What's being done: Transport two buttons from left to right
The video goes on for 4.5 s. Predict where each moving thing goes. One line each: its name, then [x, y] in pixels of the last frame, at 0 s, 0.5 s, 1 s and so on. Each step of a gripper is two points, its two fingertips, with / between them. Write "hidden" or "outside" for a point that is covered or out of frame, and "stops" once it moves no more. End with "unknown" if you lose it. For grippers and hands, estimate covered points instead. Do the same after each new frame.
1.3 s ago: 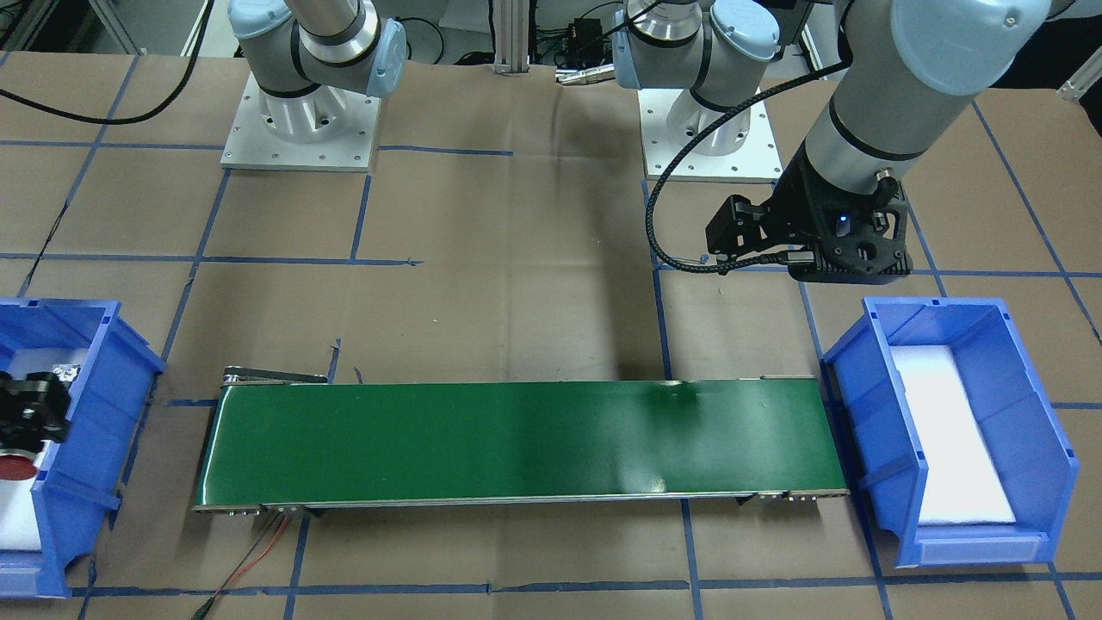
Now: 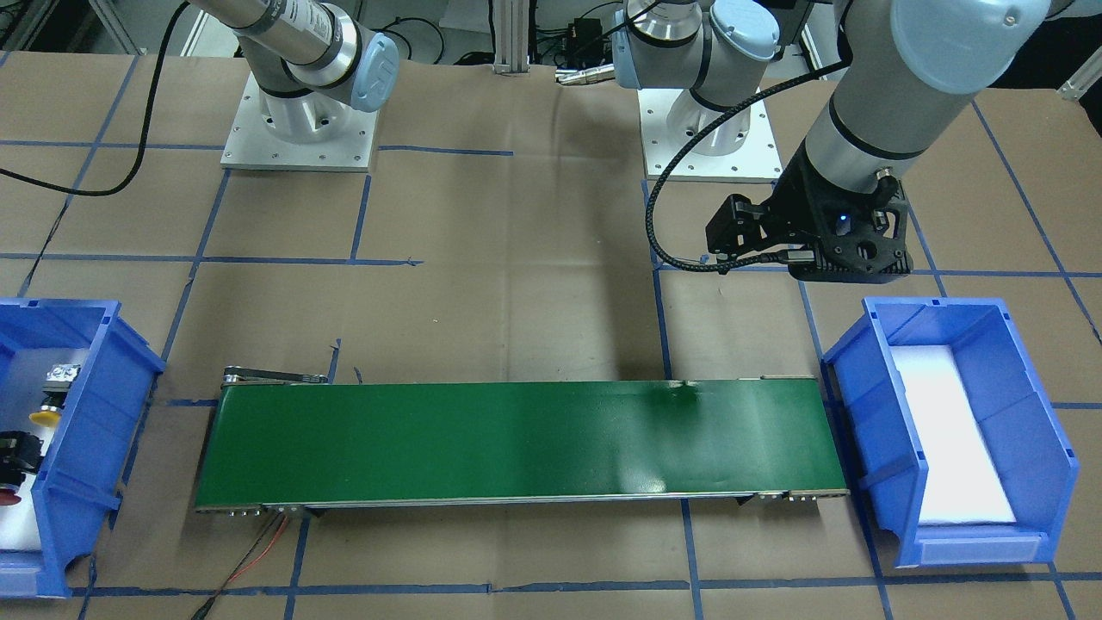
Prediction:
robot's right gripper: [37, 463]/[3, 465] [42, 467]/[6, 469] [36, 469]/outside outside [109, 313]/[20, 302] [290, 214]/[203, 204] [330, 213]/[247, 204] stops

